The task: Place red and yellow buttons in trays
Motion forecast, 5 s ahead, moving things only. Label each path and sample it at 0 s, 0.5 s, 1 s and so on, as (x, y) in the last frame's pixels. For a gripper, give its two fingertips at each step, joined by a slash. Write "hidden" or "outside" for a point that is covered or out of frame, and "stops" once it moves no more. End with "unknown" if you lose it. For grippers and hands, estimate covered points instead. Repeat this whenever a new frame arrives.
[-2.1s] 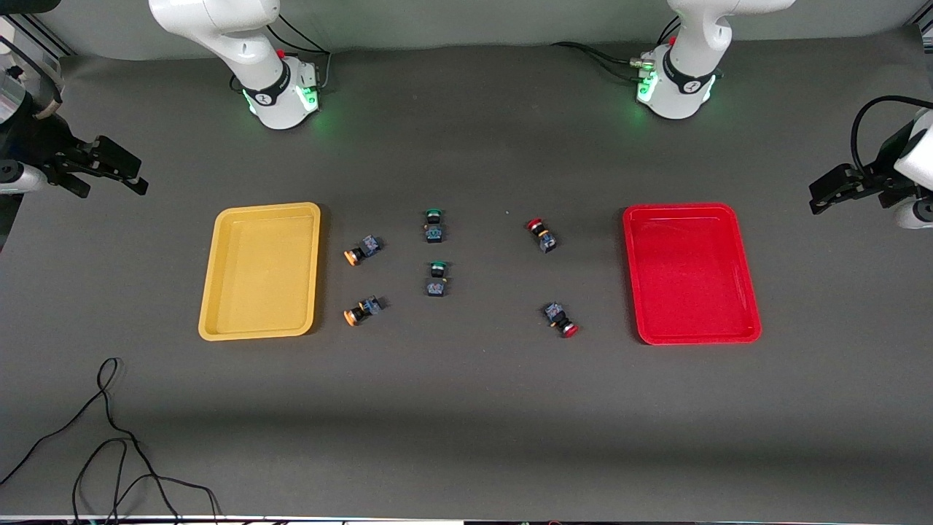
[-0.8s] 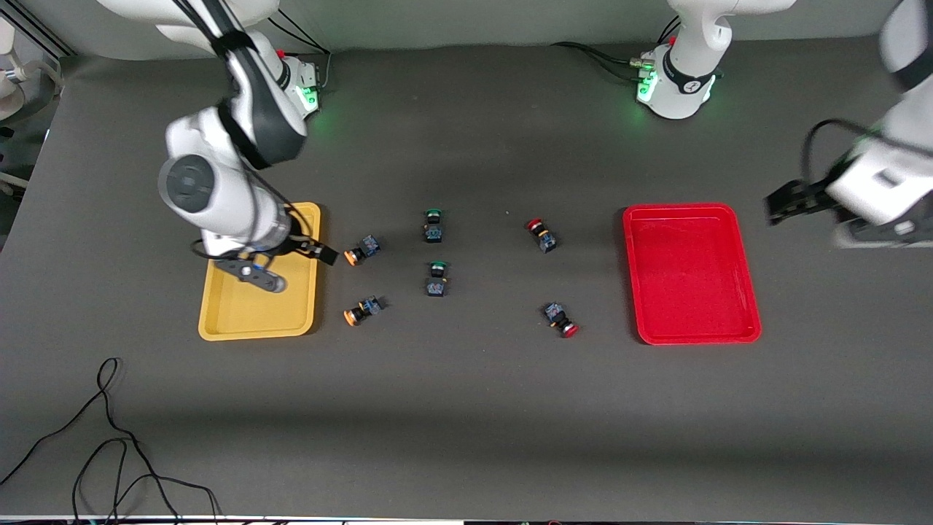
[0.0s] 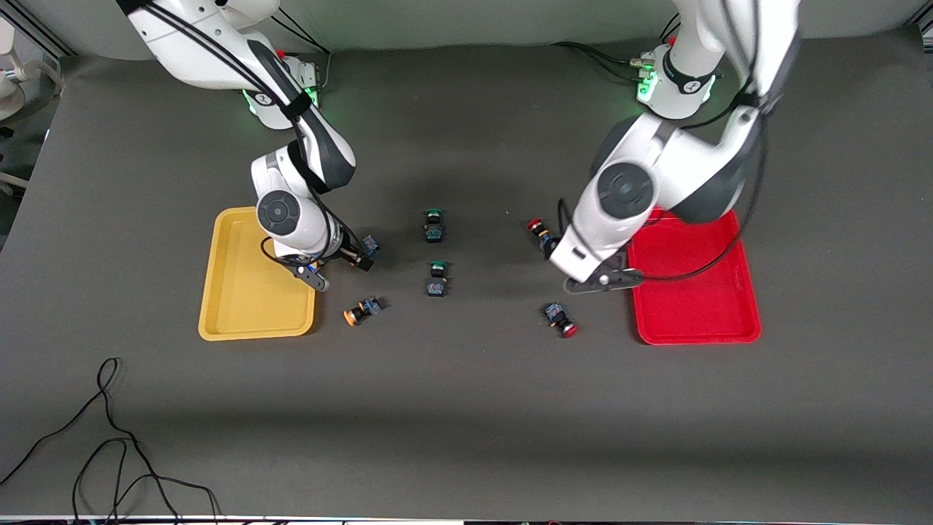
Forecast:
yellow push button: (362, 249) (362, 249) (362, 251) (359, 252) (312, 245) (265, 239) (256, 237) (261, 238) (262, 239) hidden hidden
red push button: (542, 235) (542, 235) hidden hidden hidden (732, 230) (709, 247) (694, 258) (694, 258) hidden hidden
robot's left gripper: (560, 257)/(605, 252) (535, 267)/(571, 255) (529, 254)/(556, 244) (535, 247)/(547, 243) (570, 254)/(584, 248) (701, 248)/(718, 245) (712, 270)/(726, 269) (688, 263)/(705, 262) (694, 279)/(737, 275) (586, 331)/(624, 317) (558, 343)/(587, 321)
robot's right gripper: (337, 242)/(365, 262) (346, 242)/(370, 266) (352, 241)/(374, 262) (359, 247)/(371, 258) (312, 248)/(326, 259) (237, 237)/(250, 247) (255, 232)/(268, 241) (247, 235)/(271, 251) (258, 264)/(284, 287) (337, 287)/(357, 319) (356, 296)/(374, 327)

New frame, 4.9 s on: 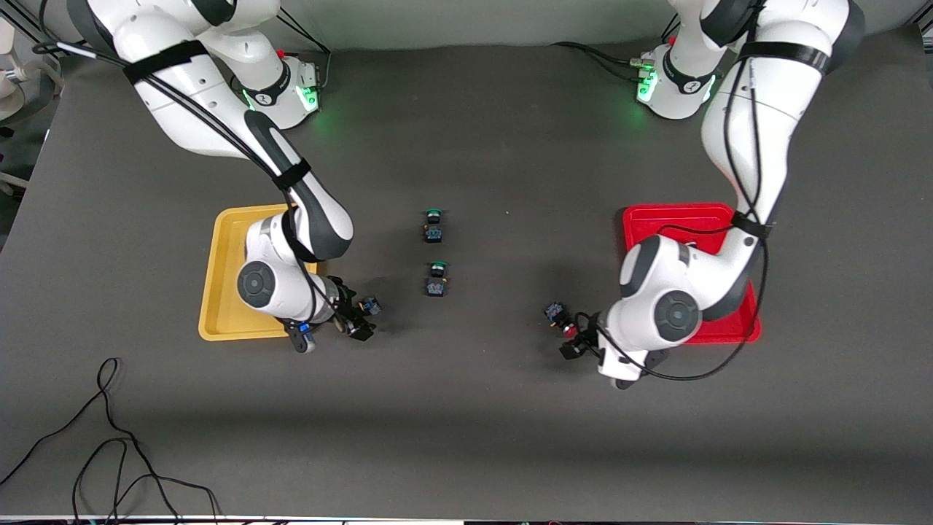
yellow push button: (363, 309) (363, 312) (345, 315) (269, 297) (250, 284) (263, 289) (271, 294) stops
red push button: (560, 319) (560, 319) (583, 312) (662, 268) (721, 223) (690, 260) (671, 284) stops
robot's left gripper: (567, 347)/(597, 325) (552, 331)/(572, 315) (572, 328)/(585, 317) (667, 272)/(686, 262) (708, 239)/(727, 232) (661, 287)/(676, 282) (675, 302)/(712, 289) (718, 261)/(766, 247) (754, 232)/(810, 221) (779, 217)/(838, 205) (778, 215)/(839, 204)
robot's right gripper: (354, 297)/(372, 327) (364, 304)/(375, 322) (354, 310)/(361, 320) (251, 289)/(260, 298) (254, 282)/(262, 289) (267, 286)/(274, 293) (261, 286)/(279, 303) (210, 282)/(241, 295) (128, 216)/(174, 218) (94, 202)/(144, 200) (108, 232)/(161, 229)

